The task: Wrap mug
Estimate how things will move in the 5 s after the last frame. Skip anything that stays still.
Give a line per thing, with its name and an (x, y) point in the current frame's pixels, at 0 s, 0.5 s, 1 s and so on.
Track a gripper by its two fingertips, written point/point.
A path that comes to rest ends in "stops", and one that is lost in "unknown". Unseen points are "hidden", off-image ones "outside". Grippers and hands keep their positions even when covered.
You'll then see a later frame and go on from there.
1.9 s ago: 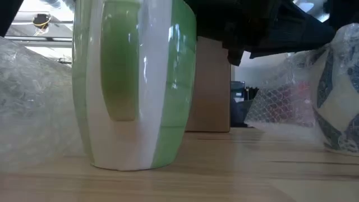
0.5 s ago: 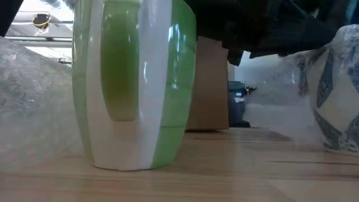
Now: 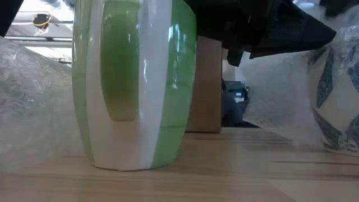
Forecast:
green and white striped mug: (134, 77) (134, 77) (161, 73) (206, 85) (84, 93) (84, 93) (81, 91) (82, 91) (53, 101) (56, 99) (57, 99)
blue and white patterned mug: (346, 98) (347, 95) (348, 93) (349, 93) (350, 91) (350, 90) (351, 89) (351, 89) (350, 90) stops
left gripper: (335, 35)/(322, 43) (333, 12)/(320, 18) (278, 67)/(268, 68) (216, 31)/(202, 33) (267, 55)/(255, 53) outside outside (234, 10)/(229, 8) (87, 52)/(154, 63) (188, 26)/(194, 27) outside
right gripper: (329, 12)/(342, 10) (339, 8)/(353, 8) (313, 24)/(333, 26) (303, 31)/(325, 33) (300, 34)/(324, 35) (300, 38)/(324, 37) (298, 40)/(323, 38) stops

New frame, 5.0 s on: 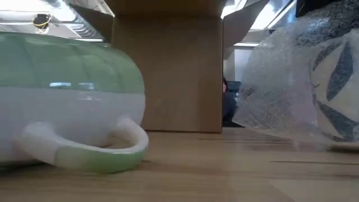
green and white striped mug: (57, 99) (45, 101) stops
blue and white patterned mug: (348, 90) (347, 91) (346, 89) (346, 90) (345, 93) (343, 94) (340, 96) (338, 96) (340, 95) (346, 93) (342, 95)
clear bubble wrap sheet: (310, 80) (310, 81) (311, 79) (311, 80) (309, 85) (308, 90) (306, 96) (306, 98) (306, 95) (309, 93) (307, 98)
left gripper: outside (77, 141)/(107, 130) (70, 141)/(98, 129) (218, 86)/(230, 89) (285, 28)/(280, 28) (323, 17)/(311, 16) (343, 37)/(329, 37) (355, 46)/(340, 46) (358, 36)/(343, 36) (358, 35)/(343, 35) (358, 44)/(344, 45)
right gripper: (296, 42)/(322, 39) (295, 42)/(321, 39) (297, 44)/(322, 40) (298, 43)/(323, 40) (324, 34)/(343, 32) outside outside outside outside outside outside

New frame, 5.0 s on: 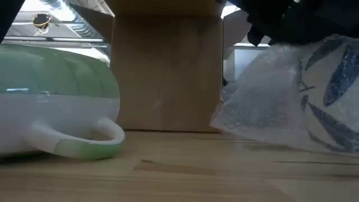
blue and white patterned mug: (342, 95) (342, 95) (342, 95) (342, 95) (341, 95) (339, 95) (338, 94) (341, 94) (342, 95) (334, 101) (331, 105)
clear bubble wrap sheet: (307, 98) (307, 98) (307, 98) (307, 98) (307, 98) (304, 97) (301, 96) (302, 97) (306, 98) (320, 98) (324, 100)
left gripper: (358, 44)/(344, 45) (358, 44)/(344, 45) (358, 44)/(344, 45) (358, 44)/(344, 45) (358, 45)/(344, 46) (357, 41)/(343, 42) (353, 37)/(339, 39) (350, 41)/(336, 45) (347, 49)/(327, 53) (342, 72)/(302, 77) (341, 74)/(302, 77)

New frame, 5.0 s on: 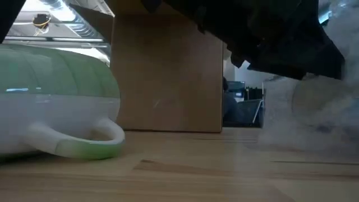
blue and white patterned mug: (331, 105) (332, 100) (325, 101) (323, 102) (316, 96) (314, 95) (312, 95) (310, 95) (306, 95) (303, 95) (301, 95)
clear bubble wrap sheet: (324, 100) (317, 95) (319, 95) (321, 97) (309, 94) (305, 94) (301, 94) (299, 94) (295, 93) stops
left gripper: (341, 74)/(302, 77) (353, 47)/(311, 55) (344, 55)/(300, 66) (347, 61)/(311, 70) (350, 37)/(314, 48) (341, 34)/(309, 46) (332, 32)/(303, 45) (326, 31)/(300, 45) (309, 12)/(293, 16) (301, 21)/(285, 27) (295, 38)/(278, 48)
right gripper: outside outside outside (335, 4)/(349, 6) outside outside outside (324, 10)/(338, 12) (311, 24)/(326, 24) (307, 24)/(322, 26) (306, 20)/(320, 25)

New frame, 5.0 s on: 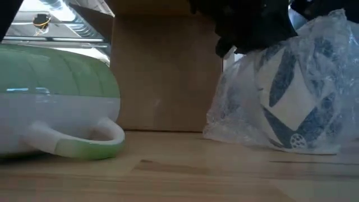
blue and white patterned mug: (301, 95) (296, 94) (292, 94) (289, 94) (288, 94) (287, 95) (280, 95) (275, 95) stops
clear bubble wrap sheet: (293, 93) (287, 93) (282, 93) (279, 93) (278, 93) (278, 93) (273, 93) (269, 93) (273, 93) (276, 92) (272, 92)
left gripper: (295, 38)/(278, 48) (303, 34)/(286, 42) (312, 30)/(295, 36) (310, 30)/(294, 35) (292, 35)/(277, 41) (275, 39)/(261, 48) (269, 40)/(255, 48) (253, 36)/(240, 42) (215, 58)/(207, 56) (226, 88)/(218, 86) (248, 57)/(239, 57)
right gripper: (306, 20)/(320, 25) (295, 24)/(311, 29) (284, 28)/(302, 33) (282, 29)/(301, 33) (292, 23)/(309, 29) (302, 18)/(317, 25) (282, 24)/(298, 32) (265, 29)/(283, 37) stops

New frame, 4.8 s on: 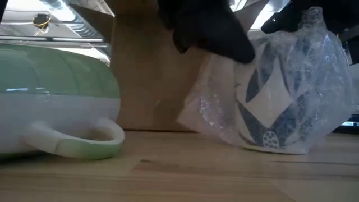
blue and white patterned mug: (278, 94) (276, 95) (276, 95) (280, 94) (271, 92) (269, 94) (271, 94) (271, 94) (278, 92) (298, 87) (302, 85)
clear bubble wrap sheet: (273, 92) (270, 92) (269, 92) (274, 91) (272, 88) (269, 91) (276, 90) (273, 89) (270, 88) (287, 84) (298, 85)
left gripper: (251, 59)/(242, 58) (244, 54)/(234, 55) (243, 48)/(231, 51) (260, 43)/(247, 49) (254, 41)/(240, 49) (191, 43)/(184, 41) (212, 45)/(205, 43) (223, 33)/(214, 31) (212, 37)/(200, 36) (241, 31)/(228, 35) (263, 23)/(249, 33)
right gripper: (264, 29)/(280, 36) (262, 29)/(280, 37) (261, 29)/(279, 37) (261, 28)/(279, 35) (259, 21)/(275, 29) (258, 24)/(275, 32) (258, 25)/(275, 32) (257, 25)/(274, 32) (262, 22)/(279, 29) (297, 13)/(314, 20) (316, 7)/(334, 14)

